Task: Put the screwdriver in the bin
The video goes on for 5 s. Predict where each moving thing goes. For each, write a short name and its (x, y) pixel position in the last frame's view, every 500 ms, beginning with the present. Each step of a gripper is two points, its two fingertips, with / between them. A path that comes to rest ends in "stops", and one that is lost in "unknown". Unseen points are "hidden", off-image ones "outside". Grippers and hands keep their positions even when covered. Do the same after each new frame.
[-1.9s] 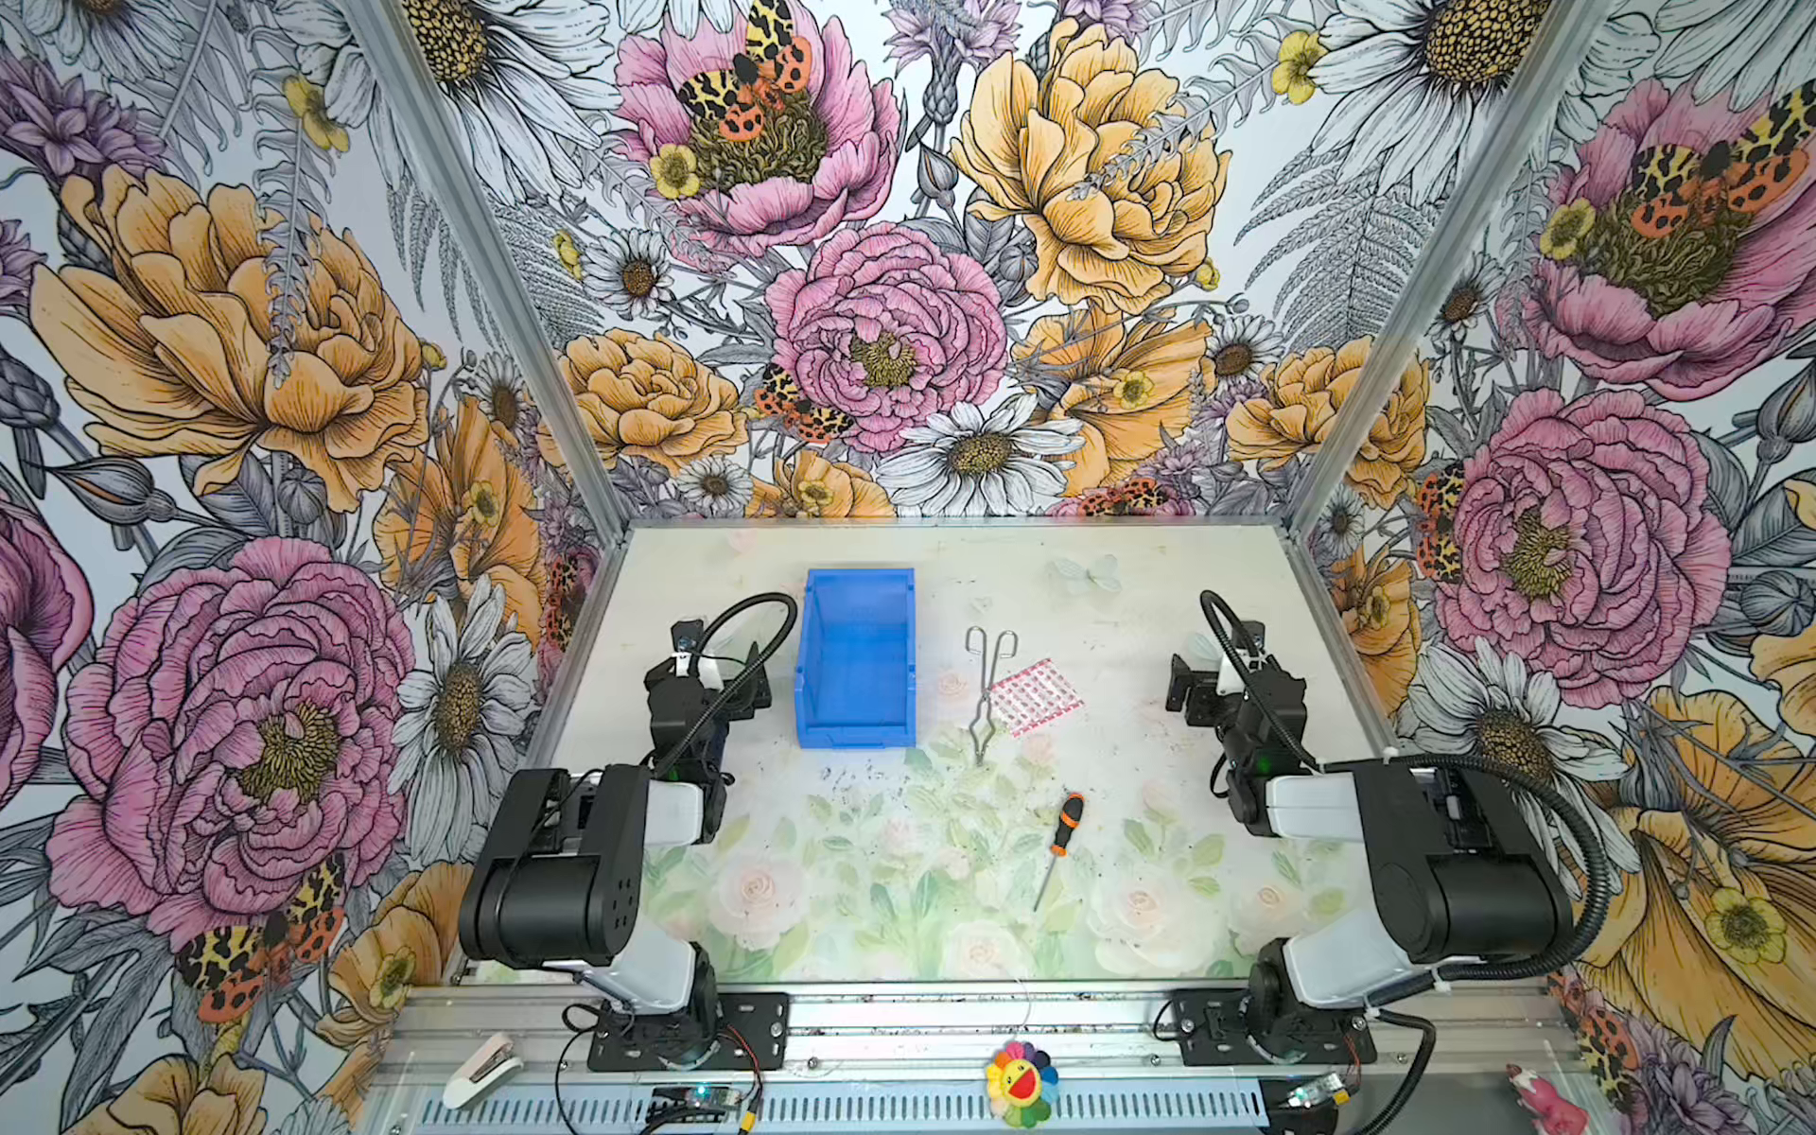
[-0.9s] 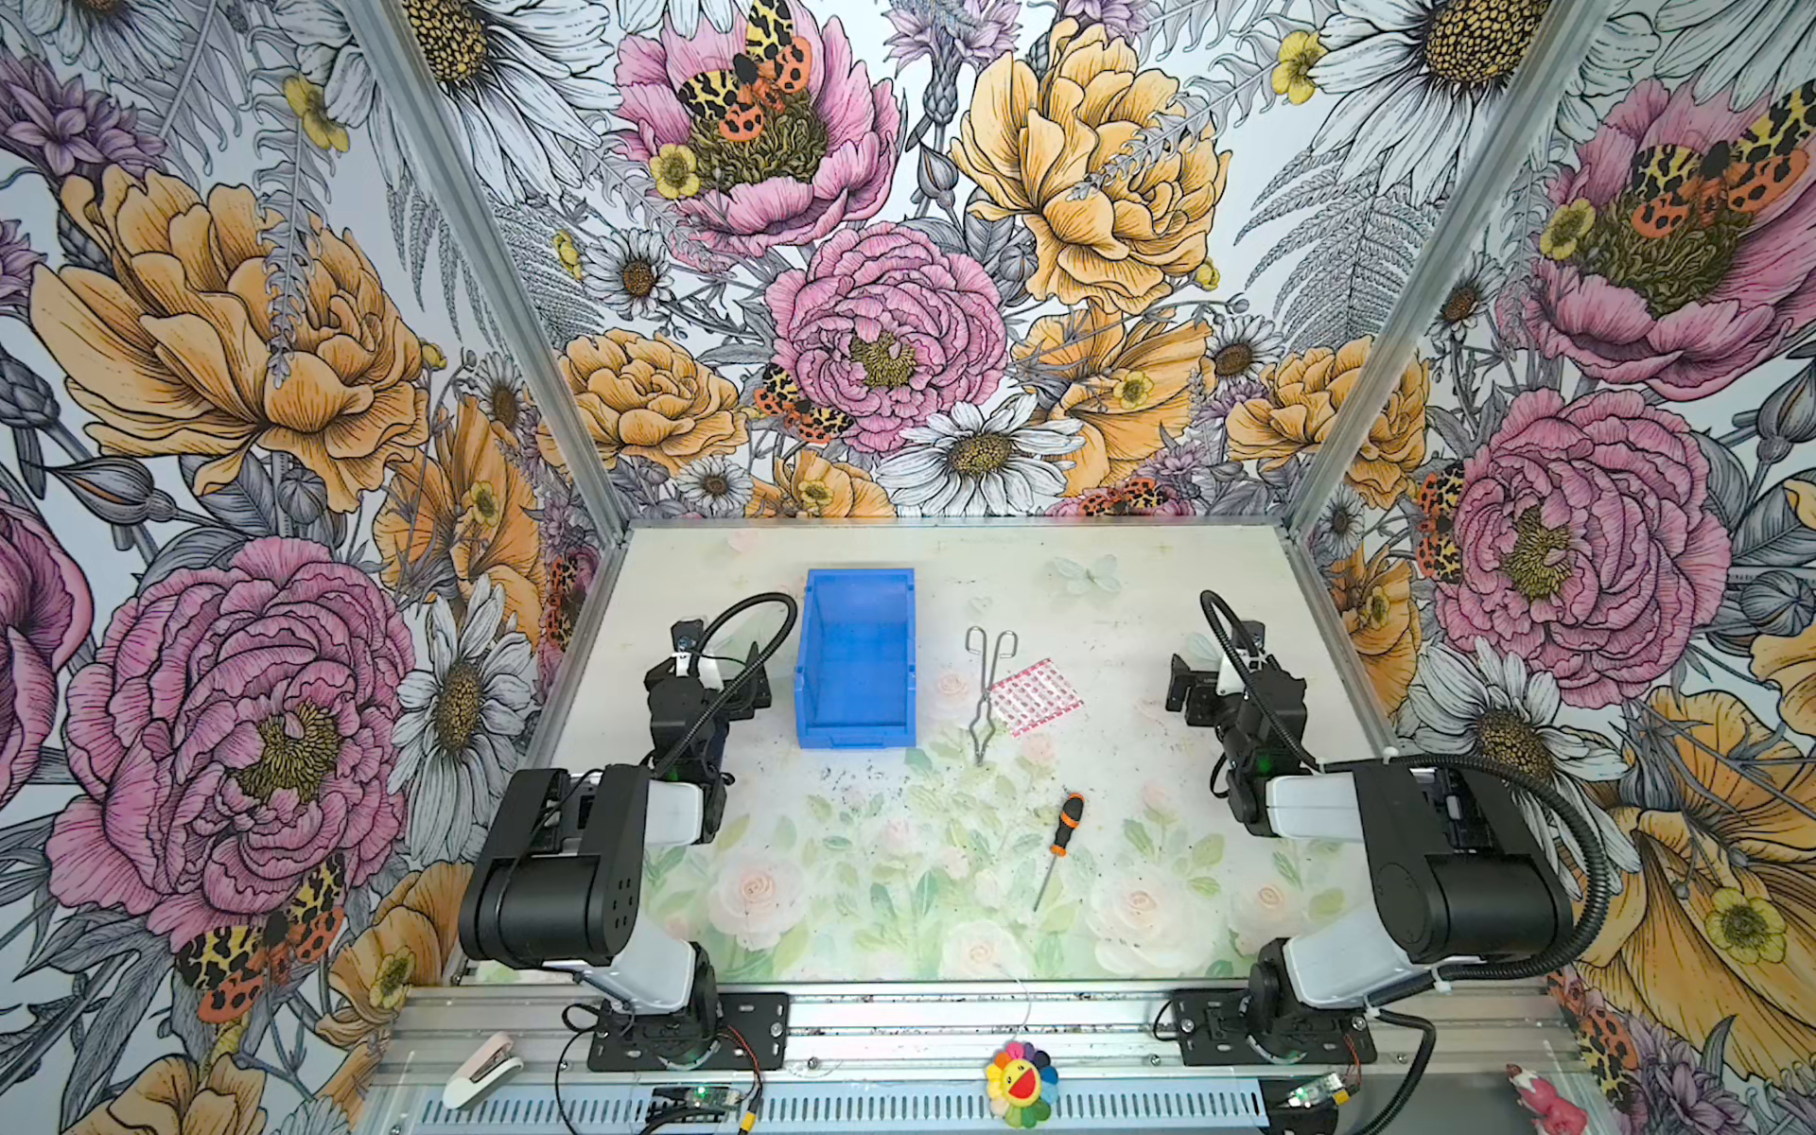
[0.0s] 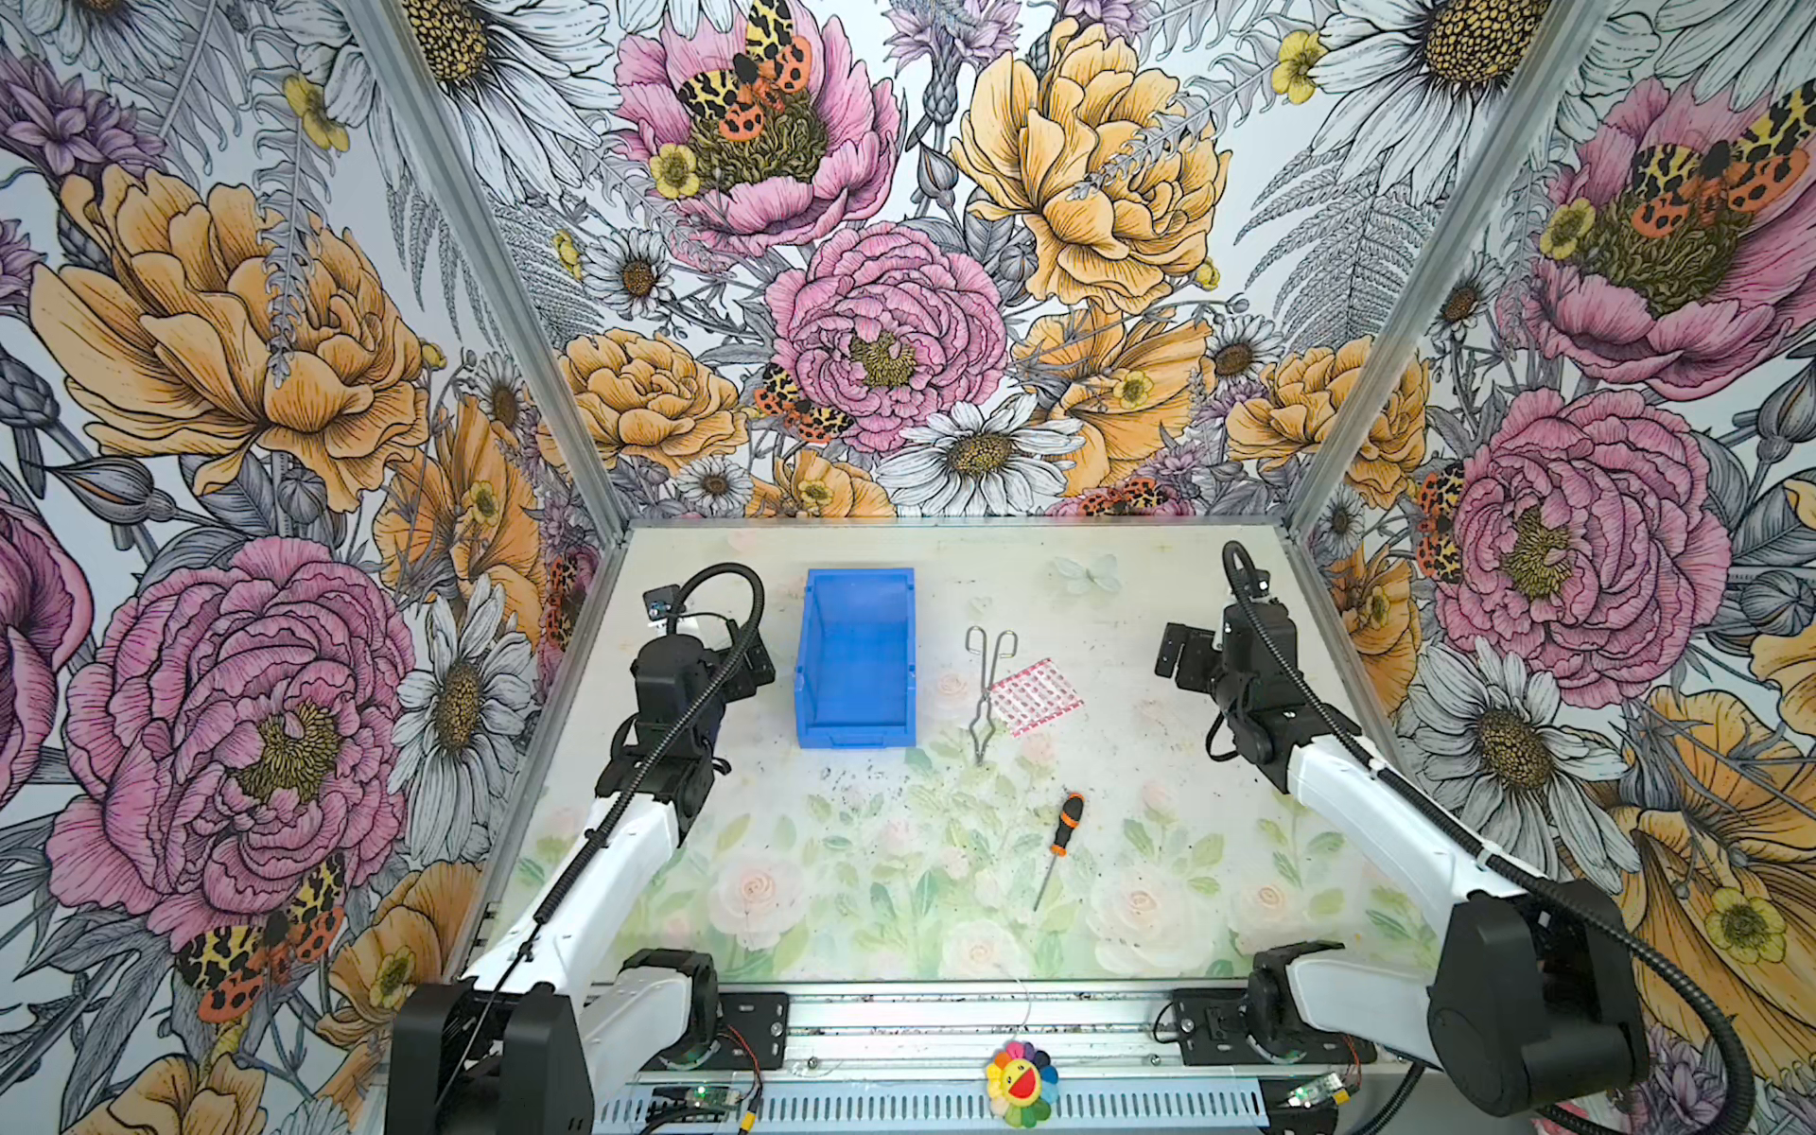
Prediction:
orange and black screwdriver: (1058, 843) (1058, 843) (1058, 843) (1058, 843) (1053, 843) (976, 779) (900, 716) (850, 664) (843, 652) (845, 665) (846, 667)
left gripper: (695, 670)/(763, 670) (726, 724)/(797, 724) (729, 752)/(803, 755) (729, 763)/(803, 766) (743, 775)/(817, 777) (735, 772)/(807, 771) (726, 770)/(797, 764) stops
right gripper: (1163, 667)/(1229, 675) (1090, 738)/(1161, 746) (1041, 812)/(1109, 814) (1041, 820)/(1095, 823) (1050, 817)/(1072, 823) (971, 754)/(994, 758) (893, 690)/(915, 694) (842, 640)/(865, 643) (835, 629)/(858, 632) (836, 642)/(859, 645) (837, 644)/(860, 647)

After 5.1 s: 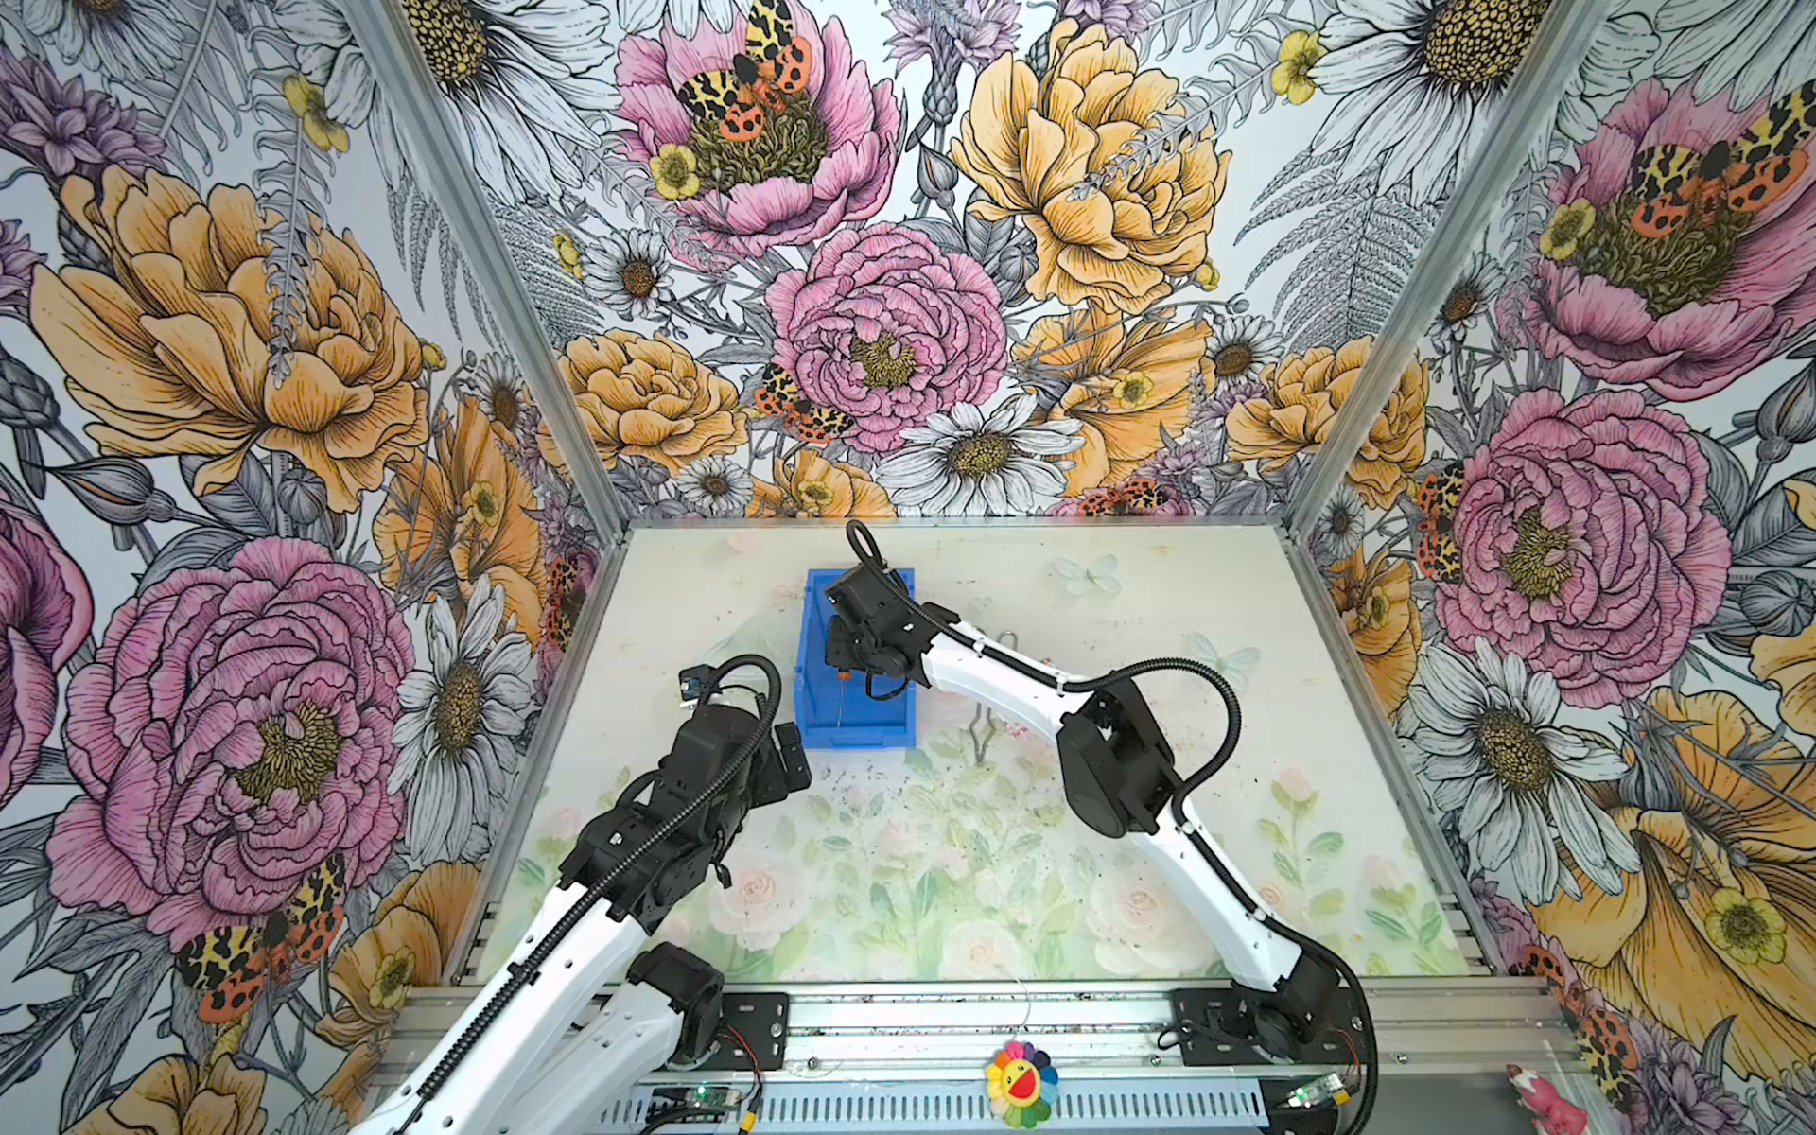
left gripper: (723, 772)/(794, 763) (721, 775)/(792, 763) (722, 781)/(793, 768) (722, 788)/(793, 772) (715, 791)/(785, 772) (700, 774)/(769, 758) (687, 756)/(758, 742) (692, 733)/(759, 722) (697, 709)/(762, 702) (705, 681)/(768, 677) (704, 673)/(766, 670)
right gripper: (837, 644)/(860, 647) (831, 644)/(868, 647) (833, 636)/(881, 644) (854, 647)/(913, 659) (966, 717)/(1035, 735) (1125, 729)/(1193, 749) (1189, 735)/(1256, 751) (1189, 705)/(1252, 720) (1188, 682)/(1247, 696) stops

